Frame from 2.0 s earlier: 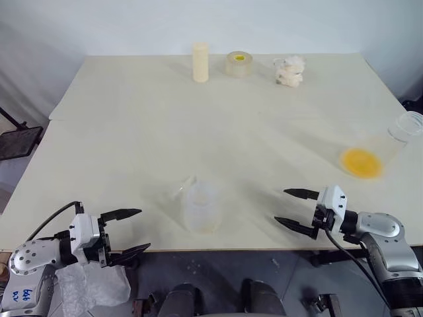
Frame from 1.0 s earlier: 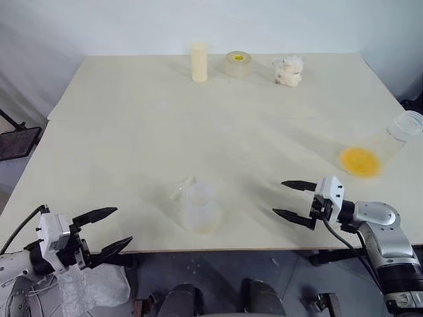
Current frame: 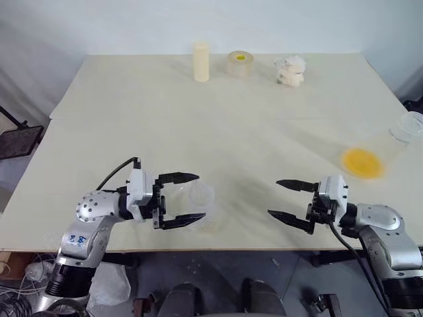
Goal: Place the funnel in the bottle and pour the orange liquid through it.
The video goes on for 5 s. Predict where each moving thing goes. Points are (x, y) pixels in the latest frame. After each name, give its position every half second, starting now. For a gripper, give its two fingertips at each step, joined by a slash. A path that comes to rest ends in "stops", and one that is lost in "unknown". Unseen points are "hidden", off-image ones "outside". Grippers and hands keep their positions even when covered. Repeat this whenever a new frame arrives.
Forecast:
translucent conical flask: (202, 208) (202, 205) (229, 176) (251, 151) (249, 153) (249, 153) (244, 154) stops
left gripper: (200, 177)/(206, 214) (206, 184)/(211, 207) (233, 156)/(240, 176) (256, 134)/(266, 151) (254, 134)/(268, 160) (242, 137)/(256, 164) (213, 144)/(226, 171) (169, 169)/(185, 197) (165, 186)/(184, 212) (180, 190)/(201, 211) (181, 188)/(199, 204)
right gripper: (276, 182)/(267, 211) (278, 181)/(268, 210) (285, 177)/(273, 205) (307, 168)/(291, 192) (306, 169)/(289, 194) (305, 162)/(288, 188) (303, 165)/(287, 191) (296, 166)/(283, 192) (289, 167)/(279, 195) stops

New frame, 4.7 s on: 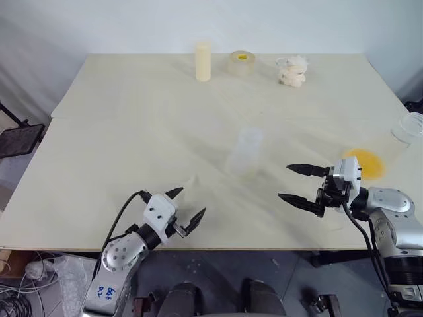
clear funnel: (184, 190) (186, 193) (187, 197) (188, 199) (189, 199) (190, 194) (190, 162) (205, 118) (235, 109) (247, 116) (252, 124)
left gripper: (184, 188)/(206, 207) (179, 189)/(194, 202) (175, 190)/(181, 197) (174, 187)/(180, 201) (180, 187)/(189, 209) (185, 192)/(187, 199) (182, 164)/(182, 167) (195, 119)/(195, 122) (225, 110)/(225, 114) (237, 118)/(237, 122) (247, 116)/(241, 134)
right gripper: (286, 166)/(278, 193) (287, 168)/(277, 196) (287, 170)/(277, 198) (288, 172)/(277, 199) (289, 172)/(277, 198) (290, 172)/(278, 198) (290, 167)/(279, 195) (293, 159)/(279, 188) (297, 155)/(280, 183) (302, 159)/(283, 186) (304, 161)/(284, 188)

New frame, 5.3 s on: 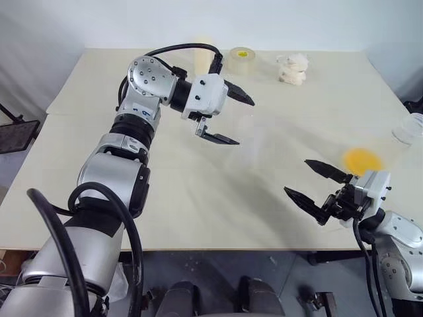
clear plastic carafe: (382, 147) (382, 147) (382, 147) (382, 147) (382, 147) (382, 147) (382, 147) (352, 124) (313, 102) (303, 85) (302, 76)
left gripper: (254, 105)/(240, 143) (209, 86)/(211, 123) (186, 141)/(192, 168) (187, 155)/(193, 183) (188, 156)/(195, 185) (188, 156)/(196, 186) (189, 155)/(198, 184) (191, 143)/(199, 173) (193, 139)/(199, 169) stops
right gripper: (305, 160)/(284, 187) (323, 160)/(298, 184) (371, 169)/(337, 180) (412, 173)/(375, 175) (422, 147)/(390, 144) (422, 132)/(389, 127) (419, 131)/(387, 124) (372, 107)/(340, 106) (292, 80)/(277, 108) (268, 80)/(263, 108) (263, 81)/(260, 108)

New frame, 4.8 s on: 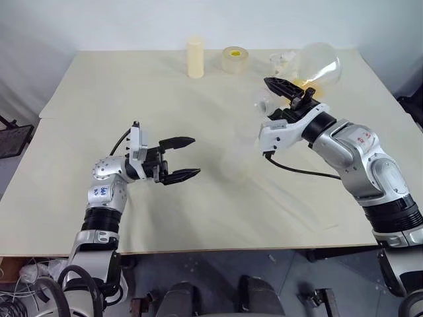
clear plastic carafe: (303, 77) (301, 76) (300, 72) (299, 68) (297, 63) (295, 58) (293, 56) (301, 69) (317, 97) (333, 125) (338, 131)
left gripper: (196, 139)/(201, 170) (196, 139)/(202, 169) (196, 139)/(202, 169) (196, 138)/(202, 168) (197, 137)/(202, 167) (197, 137)/(202, 167) (197, 137)/(202, 167) (196, 134)/(203, 162) (194, 132)/(204, 156) (193, 130)/(204, 150) (185, 139)/(193, 162)
right gripper: (264, 79)/(260, 106) (261, 85)/(260, 110) (259, 84)/(259, 109) (256, 82)/(258, 105) (253, 83)/(257, 100) (251, 83)/(255, 96) (249, 83)/(254, 94) (269, 82)/(268, 102) (314, 93)/(295, 102) (359, 103)/(323, 101) (351, 119)/(322, 129)

